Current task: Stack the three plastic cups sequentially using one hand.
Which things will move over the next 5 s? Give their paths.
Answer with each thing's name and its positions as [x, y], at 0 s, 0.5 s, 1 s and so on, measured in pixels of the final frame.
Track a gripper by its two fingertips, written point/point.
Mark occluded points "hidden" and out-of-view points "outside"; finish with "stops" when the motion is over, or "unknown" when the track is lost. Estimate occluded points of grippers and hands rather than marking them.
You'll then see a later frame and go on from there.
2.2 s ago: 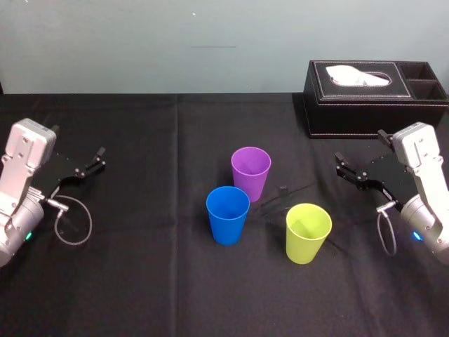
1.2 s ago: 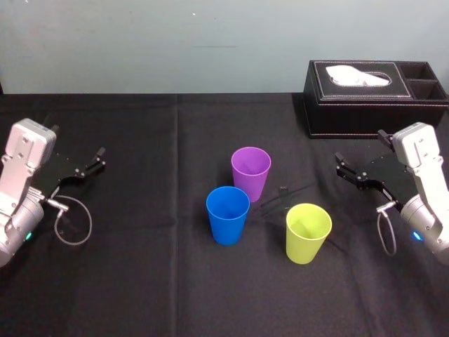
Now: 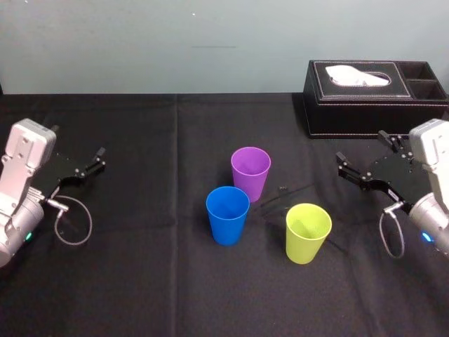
robot's right gripper: [338, 154]/[377, 135] [350, 163]/[386, 142] [341, 209]/[367, 176] [335, 245]/[359, 211] [325, 260]/[346, 225] [317, 259]/[338, 224] [310, 256]/[332, 222] [297, 249]/[318, 215] [290, 244]/[312, 211] [292, 240]/[310, 214] [293, 239]/[309, 214]

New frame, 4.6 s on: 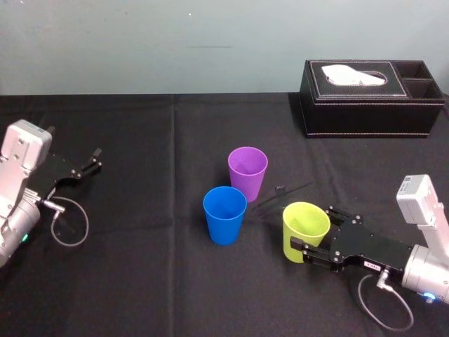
lime green plastic cup: [304, 231] [304, 231] [308, 223] [307, 202] [296, 167] [281, 141] [269, 137] [257, 140] [254, 149] [254, 150] [252, 161]
robot's right gripper: [293, 239]/[309, 214] [293, 239]/[309, 214] [294, 235]/[311, 211] [291, 213]/[309, 188] [279, 171]/[298, 147] [264, 145]/[284, 122] [252, 140]/[271, 119] [242, 145]/[261, 124] [240, 154]/[258, 133] [240, 155]/[258, 133] [237, 158]/[262, 130]

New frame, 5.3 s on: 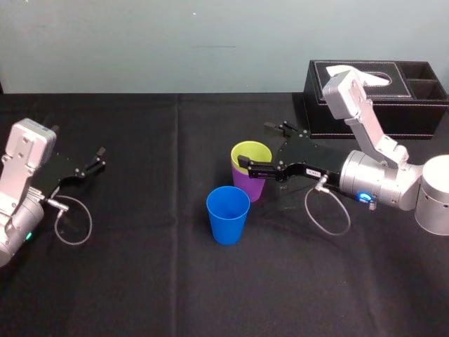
robot's right gripper: [237, 158]/[262, 129] [247, 166]/[271, 135] [263, 207]/[286, 171] [257, 239]/[278, 201] [246, 244]/[265, 207] [234, 239]/[254, 204] [224, 235]/[243, 200] [212, 231]/[232, 196] [214, 228]/[230, 199] [216, 225]/[230, 200] [218, 223]/[232, 198]

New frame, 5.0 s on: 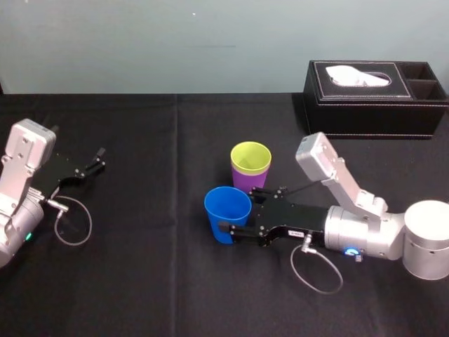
blue plastic cup: [227, 213] [239, 184] [250, 155] [259, 131] [255, 131] [254, 138] [253, 143] [253, 146] [251, 162] stops
robot's right gripper: [218, 223]/[232, 198] [230, 207]/[245, 180] [246, 160]/[263, 134] [247, 136]/[265, 114] [244, 137]/[261, 115] [242, 144]/[260, 123] [242, 149]/[260, 129] [242, 148]/[260, 128] [240, 152]/[263, 124] [240, 152]/[263, 124] [249, 144]/[275, 116]

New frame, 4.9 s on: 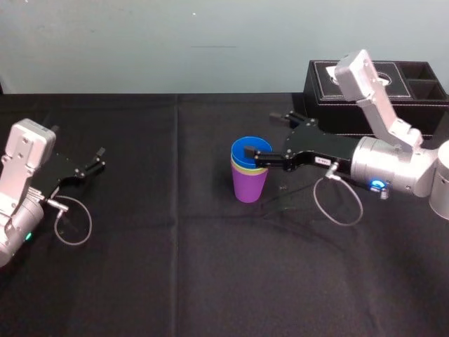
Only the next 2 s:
robot's right gripper: [244, 148]/[268, 120] [290, 134]/[321, 108] [328, 147]/[361, 126] [334, 154]/[366, 135] [333, 162]/[365, 143]

